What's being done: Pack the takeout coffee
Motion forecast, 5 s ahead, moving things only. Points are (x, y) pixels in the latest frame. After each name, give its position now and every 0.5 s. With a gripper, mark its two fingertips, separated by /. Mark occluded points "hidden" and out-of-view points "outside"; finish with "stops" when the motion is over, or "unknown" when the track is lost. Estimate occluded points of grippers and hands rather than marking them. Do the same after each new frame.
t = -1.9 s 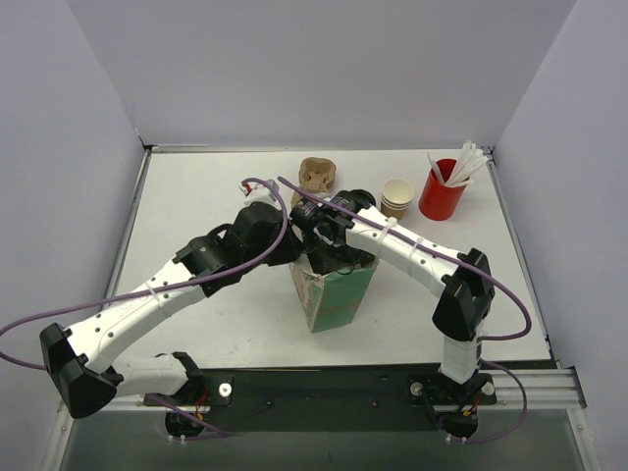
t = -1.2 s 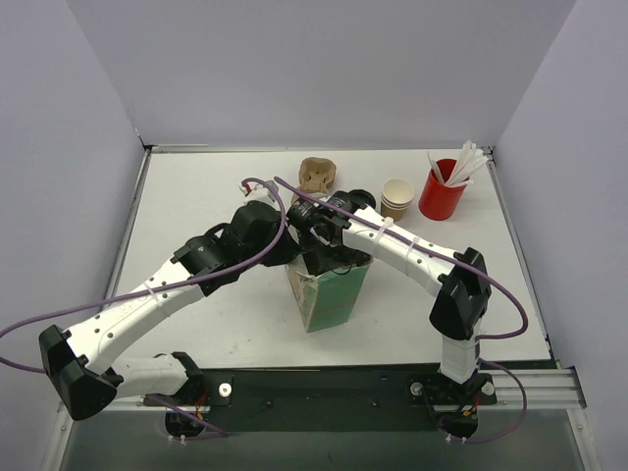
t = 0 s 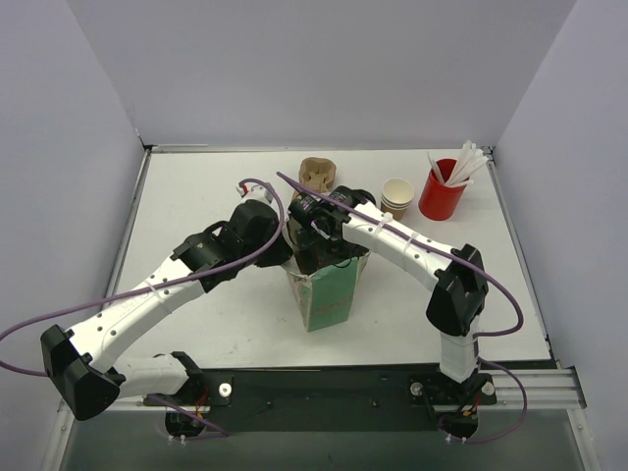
robot's left gripper: (289, 251)/(289, 251) (290, 252)/(290, 252) (290, 254)/(290, 254) (290, 254)/(290, 254) (290, 253)/(290, 253) (289, 252)/(289, 252) (289, 251)/(292, 251) (285, 243)/(292, 242) (282, 237)/(290, 236) (277, 232)/(288, 231) (270, 222)/(281, 219)
robot's right gripper: (316, 274)/(349, 266) (312, 270)/(346, 263) (311, 268)/(345, 261) (312, 266)/(347, 260) (311, 261)/(346, 254) (309, 254)/(345, 248) (308, 246)/(344, 240) (306, 238)/(343, 233) (306, 234)/(344, 229) (308, 230)/(345, 225) (319, 212)/(358, 209)

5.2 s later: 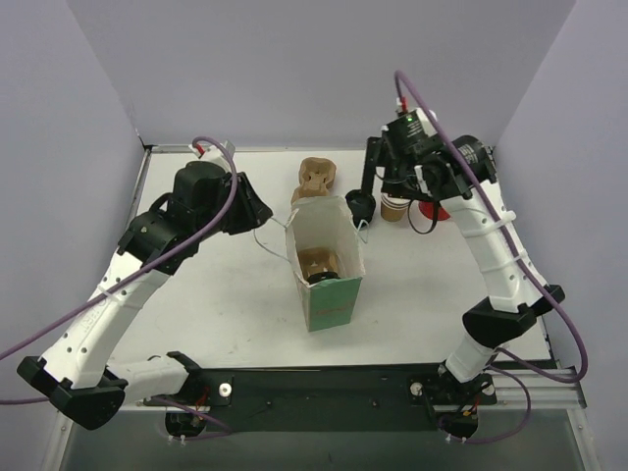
robot's left gripper: (260, 214)/(271, 211) (236, 201)/(247, 197) (238, 198)/(249, 194) (243, 199)/(254, 195) (246, 200)/(256, 196) (246, 200)/(257, 196) (247, 200)/(257, 196) (248, 200)/(258, 196) stops
robot's right gripper: (363, 186)/(401, 192) (423, 158)/(446, 168) (429, 152)/(447, 158) (433, 147)/(448, 153) (430, 153)/(444, 158) (429, 158)/(441, 162) (430, 165)/(439, 168) (440, 164)/(440, 164) (442, 162)/(442, 162) (453, 142)/(453, 142) (449, 132)/(449, 132)

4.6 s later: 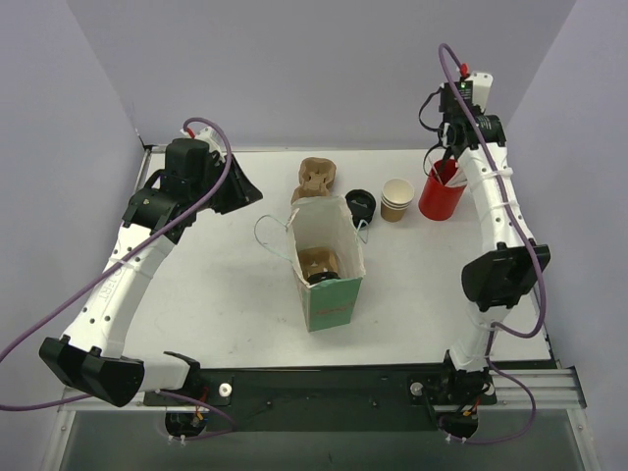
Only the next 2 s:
white wrapped straw: hidden hidden (384, 164) (329, 226) (334, 270)
robot's right gripper: (456, 139)/(456, 139) (448, 129)/(448, 129) (403, 157)/(403, 157) (344, 211)/(345, 211) (327, 214)/(348, 209)

